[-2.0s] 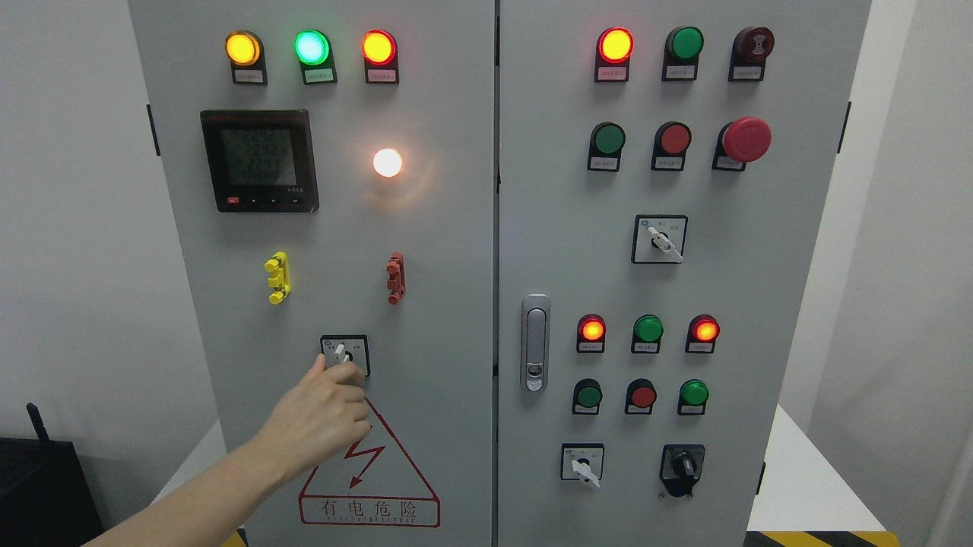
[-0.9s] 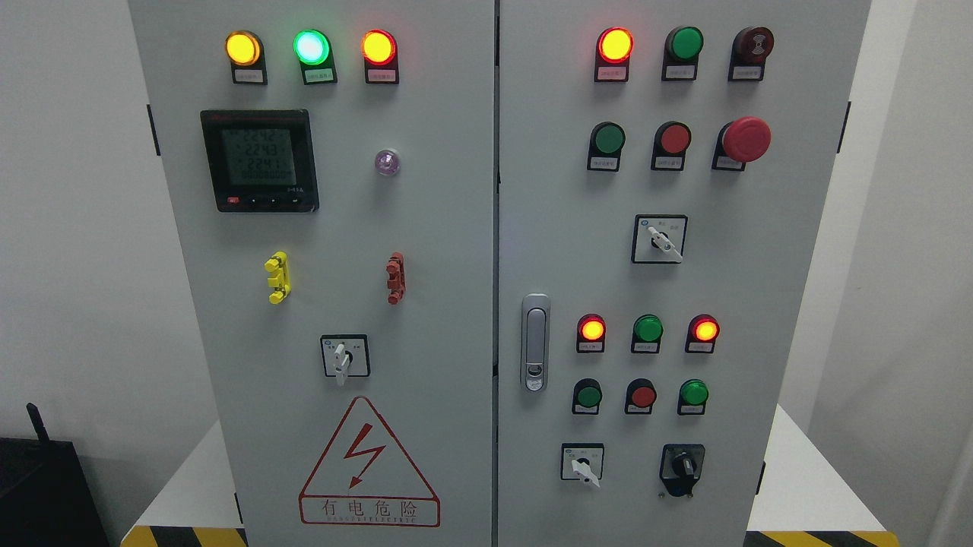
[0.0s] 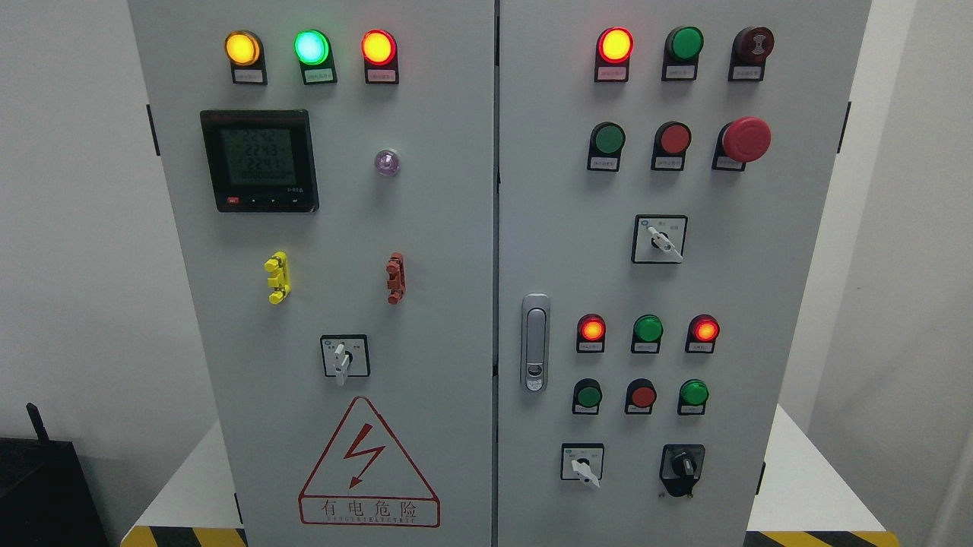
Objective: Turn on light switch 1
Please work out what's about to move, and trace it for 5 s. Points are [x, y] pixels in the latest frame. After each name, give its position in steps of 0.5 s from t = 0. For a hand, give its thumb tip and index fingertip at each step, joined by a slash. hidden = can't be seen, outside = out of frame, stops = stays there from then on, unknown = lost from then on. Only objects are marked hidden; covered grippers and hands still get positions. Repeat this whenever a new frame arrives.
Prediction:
robot hand: outside outside outside outside outside outside outside outside [222, 523]/[223, 514] [267, 489]/[260, 484] [300, 452]/[290, 453]

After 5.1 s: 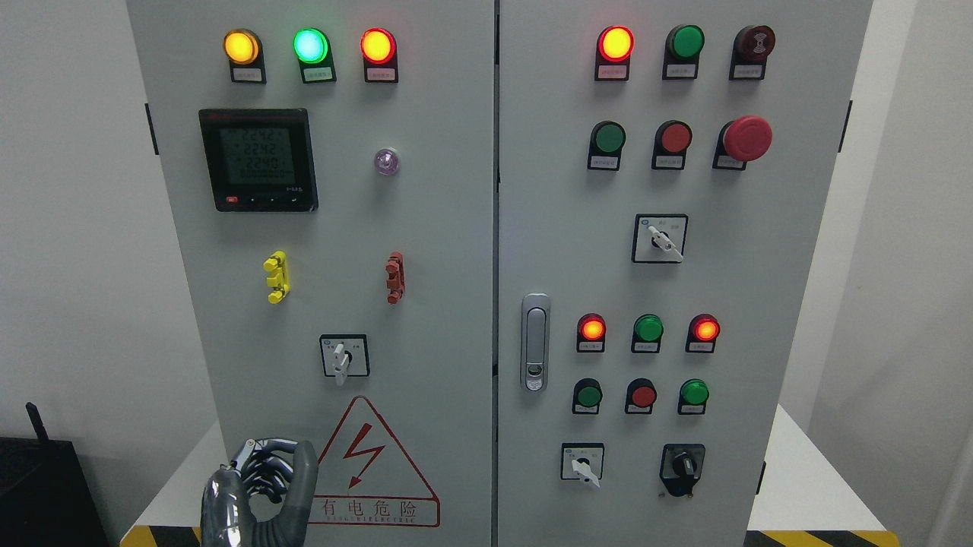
robot hand: [306, 445]/[295, 447] [325, 424]/[315, 427] [333, 401]/[319, 404] [339, 386]/[325, 391] [344, 374]/[331, 381] [354, 374]/[336, 380] [357, 369]/[337, 377] [359, 364]/[338, 374] [360, 361]/[339, 372] [359, 359]/[339, 371] [351, 359]/[338, 372]

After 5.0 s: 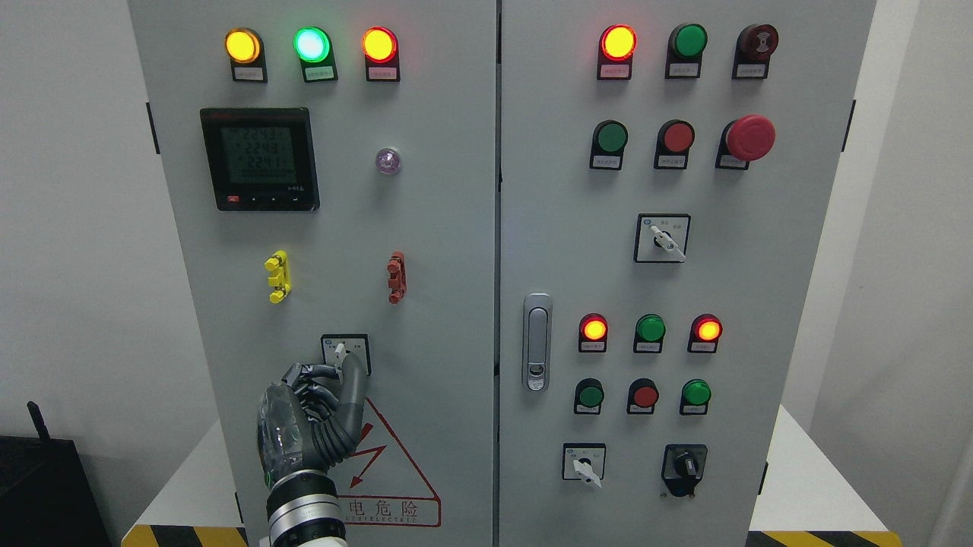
robot hand: [351, 359]/[338, 372] [350, 355]/[338, 371] [348, 354]/[337, 370] [347, 355]/[337, 370] [348, 356]/[338, 372] [347, 356]/[336, 372] [340, 354]/[331, 371] stops

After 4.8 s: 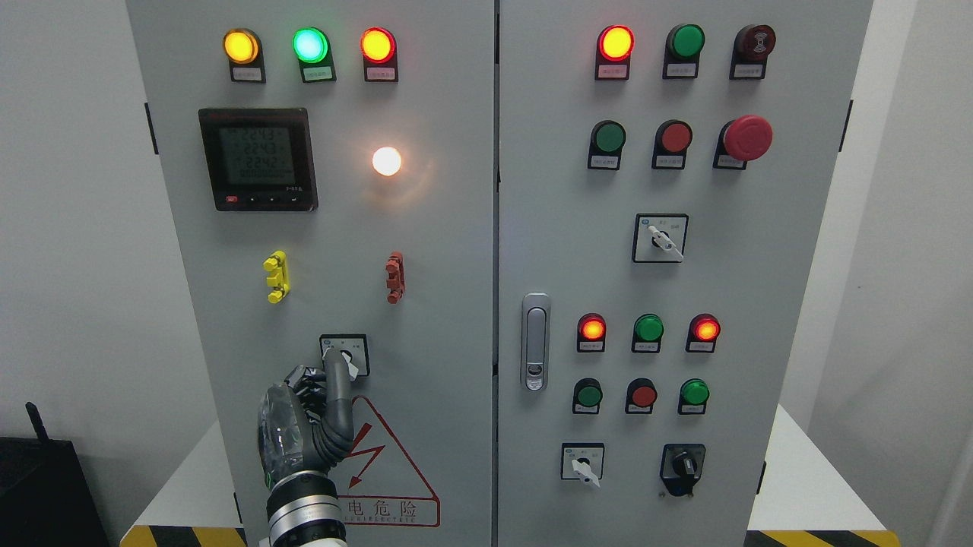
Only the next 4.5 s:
robot hand: [335, 354]/[325, 375] [333, 360]/[324, 381] [329, 377]/[319, 394] [302, 425]/[289, 436] outside outside outside outside outside outside

